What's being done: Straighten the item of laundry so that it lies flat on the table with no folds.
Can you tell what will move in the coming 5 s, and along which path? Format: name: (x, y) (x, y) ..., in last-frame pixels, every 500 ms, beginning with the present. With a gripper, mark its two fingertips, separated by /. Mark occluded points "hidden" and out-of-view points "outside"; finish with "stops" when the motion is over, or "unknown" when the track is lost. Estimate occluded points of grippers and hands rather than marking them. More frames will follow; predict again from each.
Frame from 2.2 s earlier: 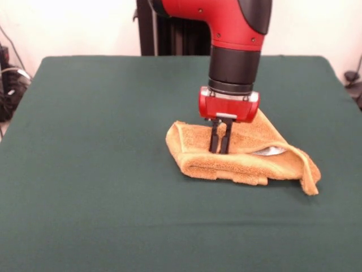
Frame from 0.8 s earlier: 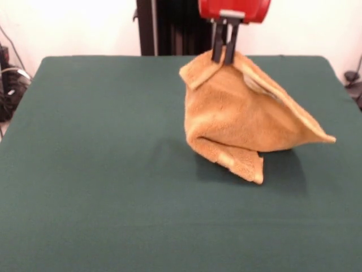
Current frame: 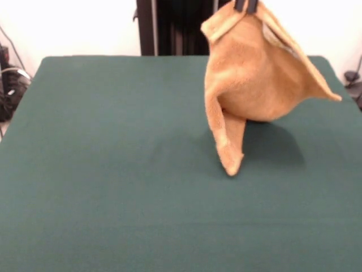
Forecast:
orange towel: (259, 76) (242, 58) (232, 61) (205, 80) (192, 111) (193, 127) (192, 136) (191, 146) (193, 161) (192, 177) (192, 186)
gripper: (246, 14)/(246, 14) outside outside (198, 15)/(197, 15) (167, 73)/(167, 73) (157, 141)/(156, 140) (166, 184)/(165, 184) (167, 201)/(166, 201) (176, 212)/(175, 212) (192, 252)/(191, 252) (196, 271)/(195, 271)

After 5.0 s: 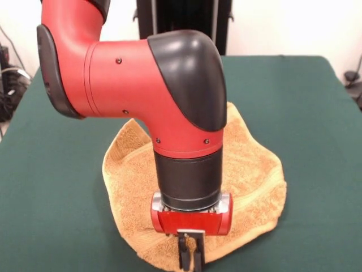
gripper: outside/(194, 271) outside outside (211, 252)/(181, 250) (240, 179)/(209, 178) (244, 138)/(213, 136) (234, 150)/(205, 148) (230, 163)/(203, 161) (231, 153)/(207, 152) (232, 150)/(209, 149) (235, 155)/(214, 153)

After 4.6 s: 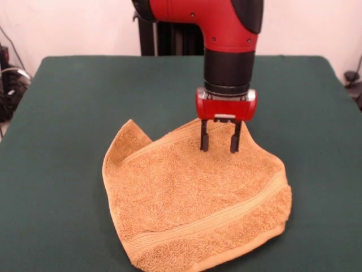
orange towel: (192, 189) (193, 189) (193, 189) (193, 189) (193, 189) (193, 189) (194, 191) (195, 191) (195, 192) (195, 190) (205, 184)
gripper: (232, 153)/(210, 151) (238, 153)/(217, 151) (250, 147)/(229, 145) (242, 139)/(222, 136) (237, 141)/(217, 137) (236, 146)/(216, 142) (235, 151)/(220, 148) (228, 153)/(227, 153) (228, 153)/(228, 153) (228, 148)/(227, 148) (237, 135)/(237, 134)

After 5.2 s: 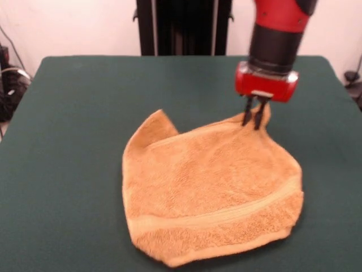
orange towel: (209, 182) (265, 163) (281, 159) (283, 159) (282, 163) stops
gripper: (254, 129)/(253, 129) (321, 106)/(321, 106) (328, 102)/(327, 102) (298, 122)/(274, 116) (289, 125)/(265, 119) (272, 121)/(248, 115) (234, 132)/(213, 125) (220, 138)/(200, 131) (234, 123)/(214, 117) (235, 103)/(215, 98) (226, 101)/(206, 95)

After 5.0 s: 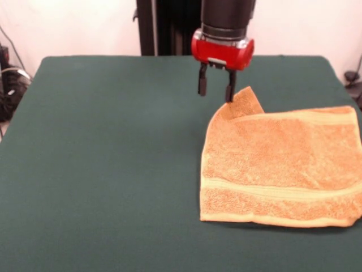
orange towel: (282, 163) (282, 163) (282, 162) (282, 162) (276, 159) (233, 146) (175, 135) (171, 136) stops
gripper: (226, 99)/(206, 94) (223, 116)/(204, 110) (230, 126)/(213, 120) (228, 124)/(228, 124) (225, 124)/(225, 124) (188, 108)/(188, 108) (108, 99)/(108, 99) (99, 109)/(99, 109) (116, 126)/(103, 123) (119, 130)/(102, 125) (118, 122)/(99, 117)

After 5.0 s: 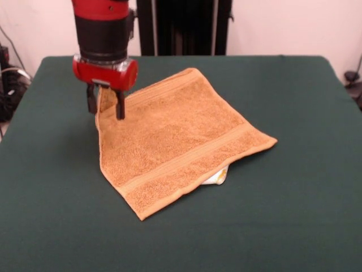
orange towel: (171, 137) (169, 137) (169, 137) (169, 137) (169, 137) (169, 137) (168, 138) (167, 141) (167, 142) (175, 138) (176, 143)
gripper: (118, 118)/(99, 113) (112, 74)/(90, 68) (108, 68)/(85, 61) (158, 108)/(133, 103) (181, 144)/(158, 140) (188, 171)/(167, 167) (185, 172)/(168, 168) (176, 172)/(176, 172) (176, 171)/(176, 171) (187, 160)/(187, 160) (188, 152)/(188, 152)

